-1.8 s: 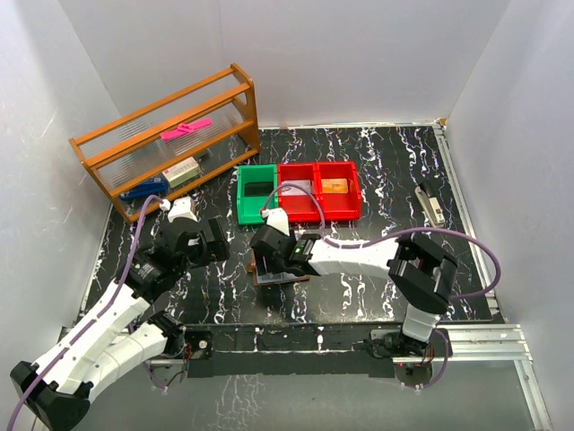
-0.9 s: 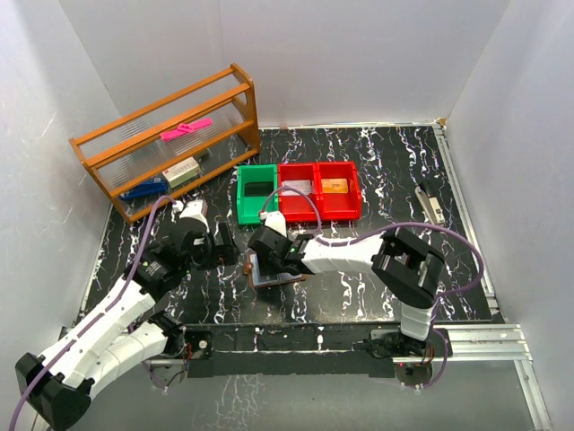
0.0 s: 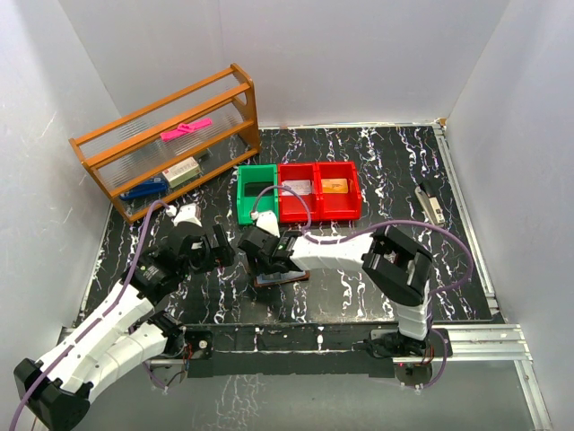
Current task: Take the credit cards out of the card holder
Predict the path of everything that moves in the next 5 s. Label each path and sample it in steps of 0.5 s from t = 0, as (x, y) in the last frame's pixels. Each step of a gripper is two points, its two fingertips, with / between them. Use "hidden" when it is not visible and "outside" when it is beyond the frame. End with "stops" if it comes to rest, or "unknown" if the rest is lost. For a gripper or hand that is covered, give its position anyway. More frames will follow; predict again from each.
robot's left gripper: (202, 258)/(233, 251) (201, 258)/(233, 251) (201, 259)/(233, 251) (204, 258)/(235, 252) (230, 265)/(255, 261) (247, 255)/(264, 245) (251, 253)/(262, 246) (264, 251)/(270, 248) (268, 253)/(269, 252) (267, 255)/(281, 248) (279, 257)/(296, 249)
robot's right gripper: (258, 268)/(279, 262) (252, 265)/(274, 259) (258, 269)/(277, 264) (260, 267)/(276, 264) (262, 265)/(275, 264) (262, 265)/(275, 265) (262, 265)/(275, 265) (262, 265)/(275, 265) (259, 264)/(277, 265) (270, 253)/(293, 254) (298, 246)/(319, 252)

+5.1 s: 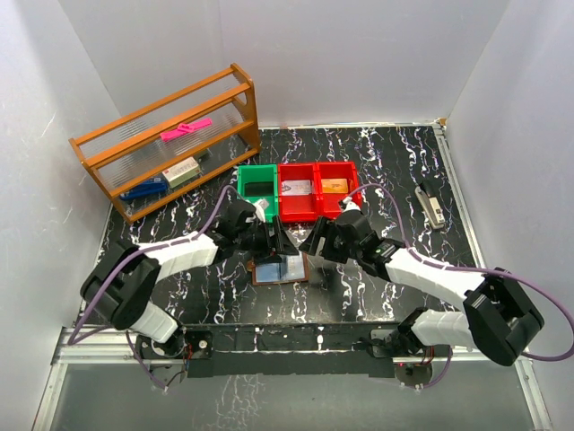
black credit card: (292, 266) (289, 266) (289, 265) (289, 264) (288, 263) (283, 265) (280, 266) (277, 264) (271, 260) (269, 254) (274, 251)
robot's left gripper: (282, 260)/(298, 253) (272, 254)/(291, 249) (274, 265)/(286, 261) (277, 266)/(286, 263) (281, 267)/(284, 265) (276, 268)/(277, 268) (274, 271)/(275, 270) (278, 270)/(281, 268) (269, 265)/(270, 265) (265, 259)/(266, 259) (273, 255)/(273, 255)
robot's right gripper: (300, 247)/(319, 253) (299, 253)/(309, 256) (294, 264)/(300, 266) (296, 263)/(301, 265) (295, 263)/(300, 265) (294, 264)/(300, 266) (284, 260)/(291, 261) (284, 264)/(290, 266) (285, 256)/(297, 260) (289, 248)/(301, 249) (279, 254)/(283, 254)

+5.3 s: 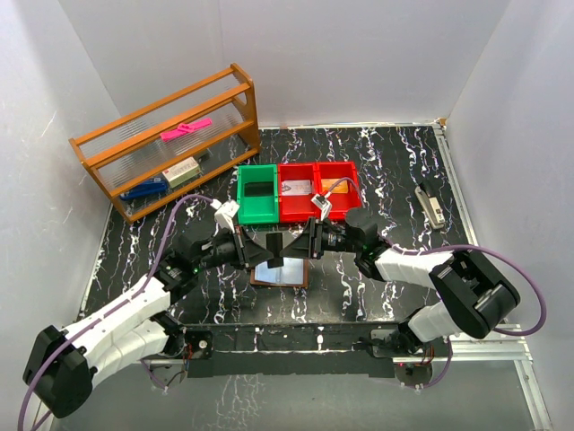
black credit card: (274, 250) (274, 250) (275, 250) (277, 245) (271, 213) hidden hidden hidden hidden hidden hidden
robot's left gripper: (273, 255)/(274, 255) (272, 254)/(272, 254) (272, 254)/(272, 255) (276, 253)/(276, 253) (247, 247)/(272, 245) (196, 258)/(228, 247) (193, 259)/(221, 243) (186, 252)/(215, 237) (182, 252)/(212, 237) stops
robot's right gripper: (279, 253)/(281, 252) (279, 251)/(282, 251) (284, 243)/(288, 243) (279, 249)/(280, 249) (277, 235)/(278, 235) (257, 192)/(259, 191) (259, 192)/(260, 190) (256, 185)/(257, 183) (259, 182)/(259, 179) (260, 189)/(261, 182) (263, 190)/(266, 176)

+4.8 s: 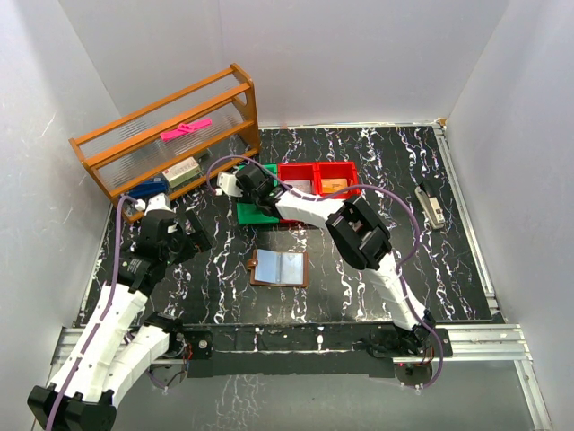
robot's left gripper: (180, 250)/(210, 236) (182, 250)/(212, 236) (204, 247)/(231, 238) (241, 260)/(260, 255) (247, 266)/(259, 264) (251, 272)/(259, 272) (255, 278)/(258, 277) (257, 279)/(259, 279) (257, 278)/(260, 278) (242, 265)/(254, 263) (252, 255)/(268, 252)
robot's right gripper: (261, 191)/(264, 178) (258, 191)/(263, 177) (276, 181)/(299, 176) (293, 252)/(306, 255) (291, 258)/(301, 262) (293, 265)/(303, 268) (289, 265)/(297, 267) (284, 261)/(293, 263) (278, 260)/(290, 263) (284, 261)/(297, 265) (285, 258)/(299, 262)

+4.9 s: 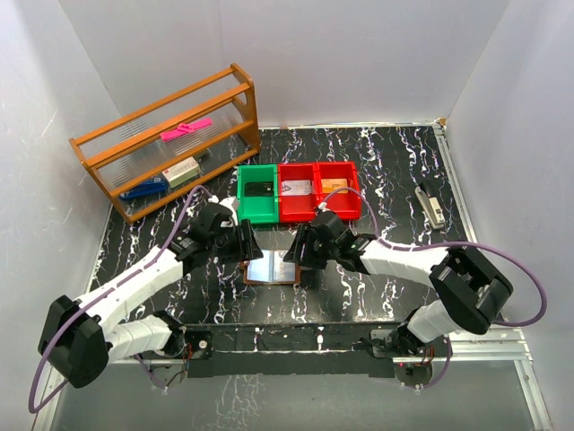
white credit card: (284, 267) (284, 267) (283, 266) (282, 265) (282, 265) (281, 265) (280, 264) (278, 264) (277, 264) (275, 266) (272, 267)
robot's left gripper: (246, 257)/(262, 254) (262, 257)/(277, 254) (264, 270)/(279, 267) (267, 272)/(277, 270) (268, 272)/(276, 269) (272, 270)/(276, 268) (270, 269)/(271, 268) (270, 267)/(271, 267) (272, 268)/(274, 268) (269, 269)/(270, 268) (265, 271)/(266, 270)
robot's right gripper: (285, 259)/(299, 262) (285, 259)/(294, 262) (284, 264)/(290, 265) (286, 263)/(292, 264) (287, 265)/(294, 267) (286, 265)/(292, 267) stops

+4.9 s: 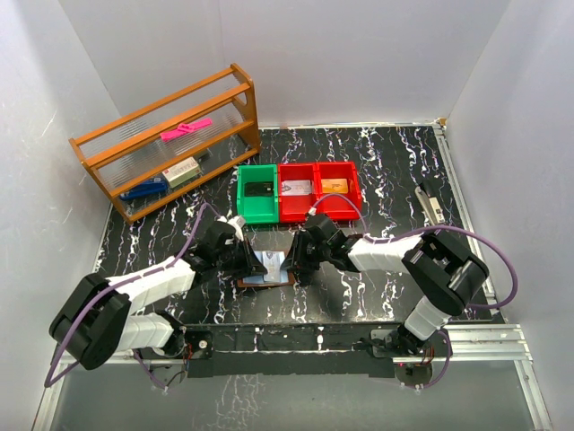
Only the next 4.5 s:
white credit card: (272, 267) (271, 267) (269, 266) (266, 266) (265, 266) (264, 266) (261, 265) (255, 260) (258, 250) (273, 246)
robot's left gripper: (265, 271)/(266, 270) (265, 271)/(266, 270) (264, 272)/(267, 271) (263, 268)/(264, 268) (259, 271)/(260, 270) (259, 270)/(261, 270) (262, 268)/(263, 268) (252, 266)/(253, 266) (254, 254)/(255, 254) (272, 249)/(273, 249)
robot's right gripper: (282, 266)/(288, 268) (272, 261)/(278, 263) (273, 265)/(279, 267) (274, 265)/(280, 267) (274, 265)/(281, 266) (265, 261)/(272, 263) (266, 264)/(272, 267) (269, 261)/(278, 263) (303, 230)/(317, 236) (300, 233)/(307, 237)

